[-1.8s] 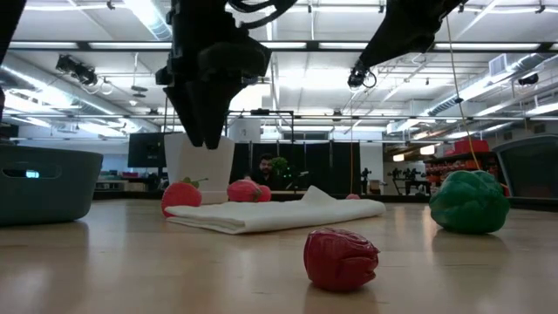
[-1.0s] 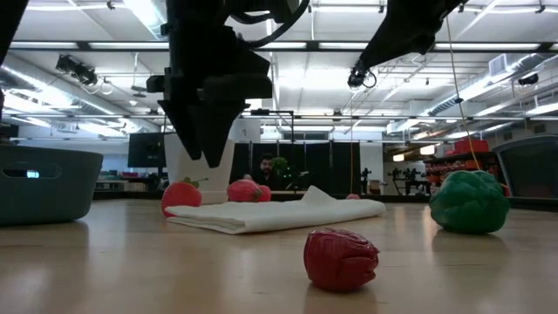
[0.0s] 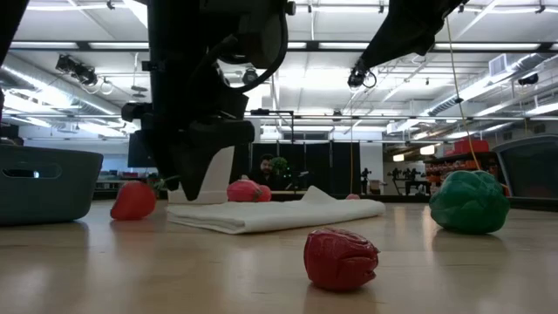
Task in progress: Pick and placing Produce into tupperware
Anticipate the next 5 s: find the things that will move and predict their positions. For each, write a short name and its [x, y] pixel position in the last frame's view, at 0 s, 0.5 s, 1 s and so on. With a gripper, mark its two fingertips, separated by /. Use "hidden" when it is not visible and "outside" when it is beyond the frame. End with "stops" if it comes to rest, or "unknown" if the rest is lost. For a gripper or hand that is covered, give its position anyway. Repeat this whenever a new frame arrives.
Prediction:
red toy strawberry: [135, 201] [134, 201] [138, 177] [113, 157] [43, 150] [6, 159] [12, 179] hidden hidden hidden hidden
robot's left gripper: [177, 192]/[196, 201] [168, 193]/[185, 202] [166, 195]/[166, 196] [158, 114]/[159, 114] [60, 136]/[61, 137] [59, 154]/[60, 154] [40, 187]/[43, 190] [38, 178]/[44, 184] [159, 86]/[166, 85] [208, 50]/[211, 49] outside
robot's right gripper: [363, 62]/[365, 67] [363, 62]/[365, 67] [363, 62]/[365, 67] [363, 62]/[365, 67] [364, 62]/[366, 68] [364, 62]/[366, 68] [364, 62]/[366, 68] [364, 62]/[366, 68] [364, 62]/[366, 68] [361, 72]/[364, 77] [285, 88]/[290, 95]

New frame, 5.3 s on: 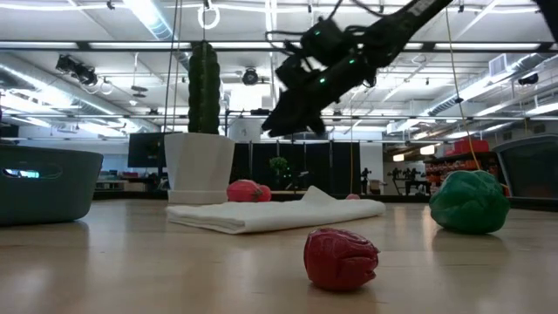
robot's right gripper: [263, 128]/[269, 135] [245, 159]/[255, 164] [249, 175]/[260, 177] [248, 167]/[258, 170] [264, 156]/[273, 158] [258, 155]/[266, 159] [249, 170]/[258, 173] [250, 178]/[258, 180] [251, 179]/[257, 179] [250, 180]/[254, 179] [249, 179]/[251, 177]

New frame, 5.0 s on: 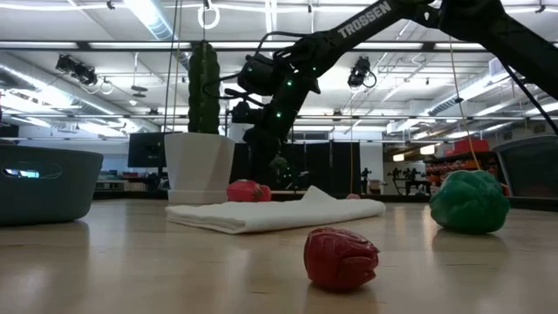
robot's right gripper: [249, 179]/[251, 177] [251, 179]/[252, 178] [262, 180]/[262, 178] [267, 178]/[263, 169] [252, 174]/[248, 166] [255, 172]/[254, 170] [260, 171]/[260, 170] [252, 142]/[252, 142] [239, 142]/[239, 143] [255, 152]/[257, 156] [251, 161]/[257, 168]

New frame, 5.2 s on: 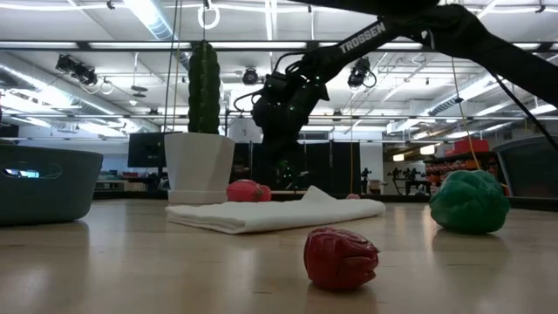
robot's left gripper: outside outside outside outside outside outside outside [237, 61]/[240, 59] [261, 118]/[267, 115] [249, 152]/[242, 156] [250, 181]/[239, 189]
robot's right gripper: [256, 163]/[262, 170] [254, 164]/[259, 171] [258, 167]/[264, 173] [263, 155]/[269, 160] [272, 177]/[277, 179] [265, 172]/[265, 172] [300, 79]/[300, 79] [374, 5]/[373, 7] [404, 62]/[403, 63] [402, 62]/[401, 63] [399, 58]/[399, 59]

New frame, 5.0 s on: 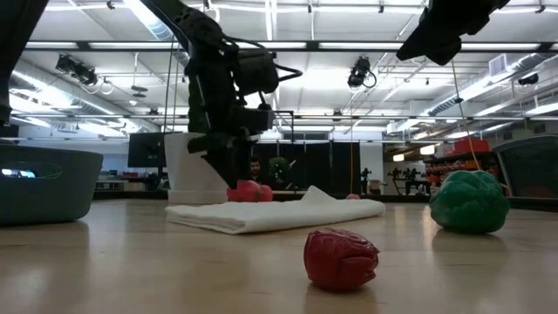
pink toy dragon fruit: [245, 193] [246, 193] [248, 191] [235, 174] [179, 141] [98, 115] [38, 108] [19, 130] [18, 162] [17, 188] [17, 188]
robot's left gripper: [250, 181]/[239, 189] [252, 193]/[242, 200] [253, 199]/[244, 207] [250, 185]/[242, 190] [170, 150]/[163, 152] [88, 126]/[67, 125] [36, 116]/[11, 120] outside [13, 188]/outside [10, 160]/outside [179, 111]/[165, 113]

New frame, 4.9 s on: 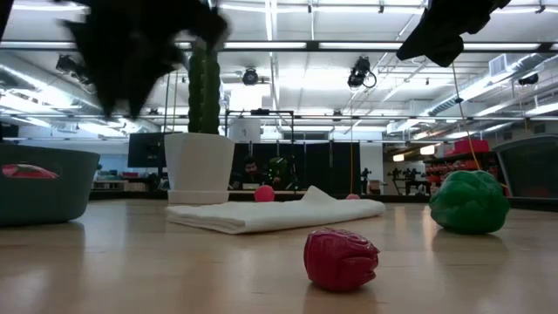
robot's left gripper: [130, 123]/[106, 123] [264, 119]/[281, 117] [257, 161]/[279, 160] [262, 166]/[283, 163] [265, 167]/[283, 165] [264, 164]/[282, 162] [279, 136]/[297, 132] [294, 134]/[314, 128] [280, 156]/[299, 152] [289, 179]/[290, 179] [279, 178]/[280, 178]

